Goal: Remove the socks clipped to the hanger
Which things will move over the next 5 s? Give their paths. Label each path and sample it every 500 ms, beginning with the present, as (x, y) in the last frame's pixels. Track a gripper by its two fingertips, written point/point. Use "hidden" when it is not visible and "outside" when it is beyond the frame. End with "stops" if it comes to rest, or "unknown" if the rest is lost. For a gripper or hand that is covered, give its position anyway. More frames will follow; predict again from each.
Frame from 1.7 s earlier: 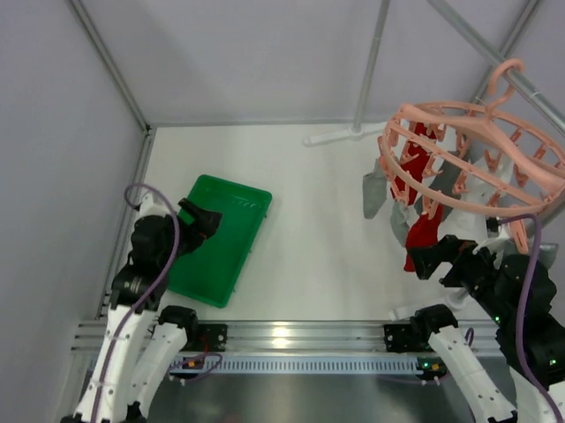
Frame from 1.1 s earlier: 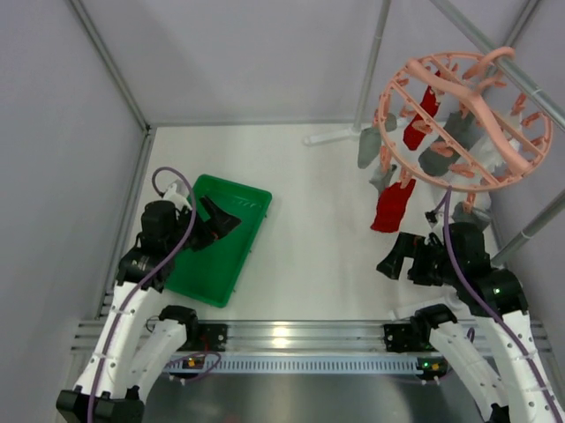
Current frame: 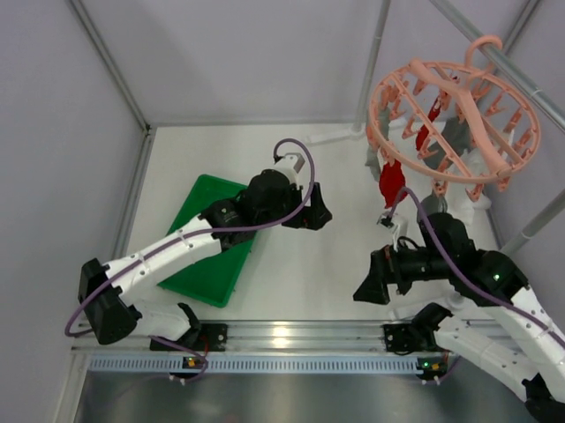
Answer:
dark grey sock: (432, 214) (427, 213) (422, 212) (421, 224) (414, 220) (408, 217) (404, 217) stops
red sock: (392, 183) (386, 184) (381, 185) (379, 190) (377, 191) (373, 187) (370, 183) (366, 178) stops
light grey sock: (373, 160) (367, 161) (361, 163) (359, 167) (368, 162) (367, 154) (362, 147) (356, 140) (356, 142) (358, 147) (360, 148)
light grey sock: (380, 124) (378, 126) (375, 128) (367, 130) (367, 128) (371, 125) (374, 121) stops
robot's left gripper: (302, 212)/(330, 216) (311, 210)/(339, 214) (327, 208)/(355, 215) (343, 217)/(370, 224) (326, 218)/(353, 224) (333, 225)/(363, 236) (355, 227)/(389, 244) (356, 219)/(388, 233) (373, 224)/(373, 224) (375, 232)/(375, 232) (382, 238)/(382, 238)
robot's right gripper: (354, 296)/(371, 281) (383, 255)/(408, 240) (409, 228)/(444, 226) (406, 214)/(446, 215) (407, 204)/(426, 205) (405, 201)/(406, 201) (391, 203)/(391, 203) (391, 206)/(392, 206) (383, 207)/(416, 214) (423, 195)/(449, 201) (407, 186)/(432, 191)

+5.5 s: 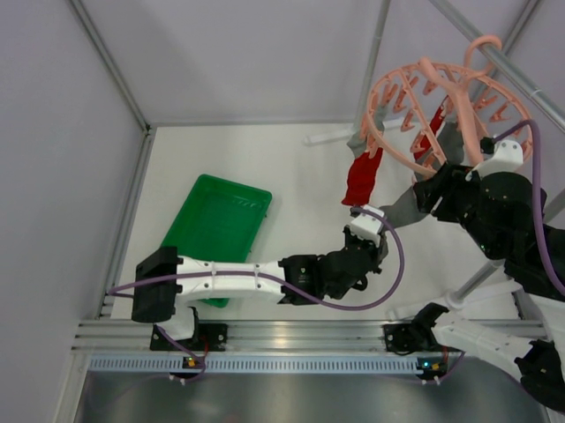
dark grey sock: (402, 213) (400, 212) (399, 212) (400, 215) (402, 217) (356, 214) (277, 207) (198, 200) (217, 229) hidden (210, 238)
light grey sock: (358, 145) (358, 140) (358, 136) (356, 134) (355, 133) (356, 135) (355, 140) stops
robot's left gripper: (384, 237)/(384, 237) (387, 236)/(387, 236) (388, 238)/(388, 238) (393, 243)/(393, 243) (395, 245)/(395, 245) (396, 246)/(396, 246) (375, 241)/(375, 241) (228, 195)/(228, 195) (215, 223)/(215, 223) (219, 207)/(246, 195) (322, 188)/(346, 204)
robot's right gripper: (416, 184)/(438, 187) (407, 184)/(429, 185) (405, 178)/(426, 179) (404, 171)/(423, 172) (399, 169)/(416, 170) (410, 165)/(418, 165) (414, 165)/(416, 165) (417, 171)/(419, 171) (417, 175)/(419, 175) (414, 177)/(415, 177) (415, 179)/(417, 179)

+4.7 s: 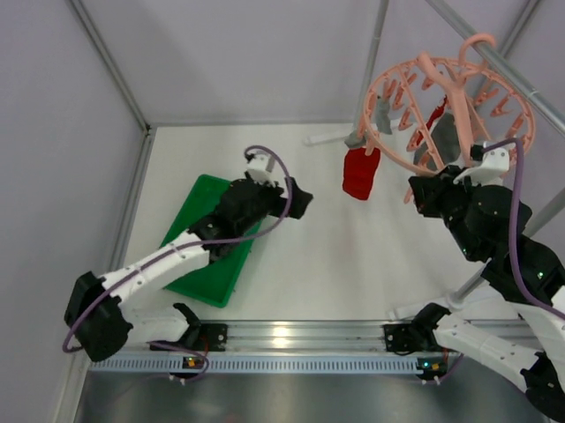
pink round clip hanger: (449, 115) (446, 116) (452, 122) (456, 120) (474, 124) (457, 131) (464, 124) (467, 126) (464, 117) stops
red sock: (360, 173) (374, 180) (374, 182) (375, 189) (379, 195) (387, 201) (389, 205) (389, 219) (389, 230) (385, 228) (383, 229)
light grey sock: (356, 139) (353, 146) (361, 158) (358, 159) (374, 153) (361, 170) (375, 174) (377, 190) (382, 186) (388, 193) (387, 192)
light grey sock: (382, 115) (365, 123) (376, 130) (381, 125) (387, 134) (375, 145) (383, 141) (369, 149) (369, 149) (373, 157) (369, 153)
robot's left gripper: (283, 190)/(310, 195) (340, 170)/(362, 189) (367, 184)/(378, 208) (375, 203)/(381, 217) (375, 212)/(375, 212) (390, 230)/(390, 230) (381, 237)/(381, 237) (377, 238)/(377, 238) (378, 244)/(378, 244) (370, 240)/(370, 240) (370, 238)/(370, 238)
robot's right gripper: (414, 178)/(416, 178) (416, 181)/(418, 181) (425, 185)/(427, 185) (421, 191)/(423, 191) (399, 192)/(434, 197) (404, 201)/(436, 205) (378, 195)/(408, 197) (389, 196)/(414, 199) (392, 180)/(417, 186) (403, 183)/(428, 190) (406, 181)/(429, 188)

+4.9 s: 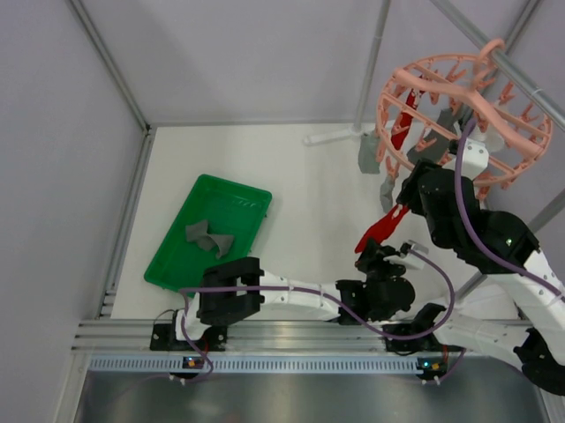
red sock: (382, 228) (384, 231) (387, 234) (342, 232) hidden hidden (221, 225) stops
light grey sock: (388, 192) (387, 190) (386, 189) (387, 191) (384, 194) (389, 197) (388, 196) (393, 203) (394, 197) (394, 191) (397, 208)
light grey sock: (369, 152) (370, 153) (372, 154) (371, 152) (365, 153) (367, 156) (366, 158) (367, 162) (371, 165) (374, 167) (374, 171)
robot's left gripper: (370, 238)/(370, 238) (372, 241)/(372, 241) (371, 241)/(371, 241) (334, 233)/(334, 233) (229, 194)/(229, 194) (218, 211)/(248, 205) (324, 189)/(349, 206) (368, 190)/(388, 215) (394, 194)/(410, 214) (391, 195)/(391, 195) (399, 210)/(399, 210)
robot's right gripper: (407, 181)/(430, 188) (406, 179)/(426, 185) (415, 180)/(417, 180) (416, 181)/(419, 182) (418, 185)/(420, 186) (419, 185)/(422, 186) (420, 188)/(423, 189) (426, 191)/(429, 192) (424, 191)/(426, 192) (412, 193)/(448, 204) (394, 186)/(424, 195)

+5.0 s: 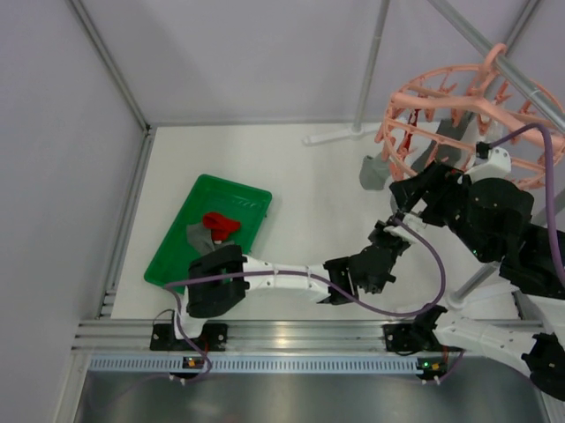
pink round clip hanger: (475, 123) (472, 115) (475, 120) (476, 119) (474, 115) (475, 115) (474, 113) (472, 112) stops
light grey sock: (397, 209) (391, 205) (387, 202) (388, 206) (390, 207) (391, 207) (390, 208) (384, 217) (378, 222) (278, 215) (239, 205)
light grey sock: (374, 172) (364, 165) (372, 162) (381, 167) (373, 166) (377, 169) (379, 168) (375, 163) (375, 160) (374, 168) (373, 173)
robot's left gripper: (398, 211)/(398, 211) (387, 208)/(387, 208) (380, 209)/(380, 209) (383, 209)/(383, 209) (385, 209)/(385, 209) (385, 210)/(385, 210) (383, 213)/(383, 213) (381, 215)/(381, 215) (371, 220)/(371, 220) (282, 187)/(282, 187) (215, 210)/(228, 207)
robot's right gripper: (394, 185)/(423, 193) (390, 182)/(413, 188) (398, 185)/(418, 190) (390, 184)/(412, 187) (398, 180)/(418, 183) (406, 181)/(423, 184) (405, 179)/(423, 182) (405, 174)/(412, 175) (410, 173)/(411, 174) (417, 178)/(418, 178) (418, 182)/(419, 182)

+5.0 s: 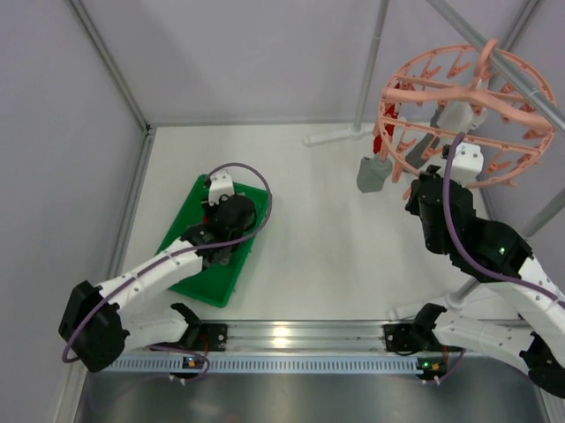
pink round clip hanger: (468, 114) (470, 116) (474, 120) (480, 126) (487, 124) (494, 128) (492, 129) (488, 132) (480, 127) (479, 128) (469, 126)
light grey sock: (373, 174) (375, 177) (379, 181) (387, 187) (399, 188) (406, 195) (401, 194) (384, 191) (374, 195) (375, 213) (370, 230)
robot's left gripper: (215, 210)/(229, 207) (254, 198)/(286, 198) (340, 167)/(361, 186) (381, 182)/(388, 201) (395, 199)/(395, 199) (403, 207)/(403, 207) (392, 203)/(392, 203) (372, 205)/(372, 205) (365, 207)/(365, 207) (370, 226)/(370, 226) (369, 240)/(369, 240)
robot's right gripper: (418, 182)/(419, 182) (420, 184)/(421, 184) (427, 192)/(428, 192) (437, 198)/(438, 198) (433, 201)/(453, 208) (432, 216)/(470, 231) (440, 202)/(473, 217) (408, 199)/(444, 208) (381, 184)/(416, 190) (374, 177)/(405, 185) (386, 183)/(416, 191)

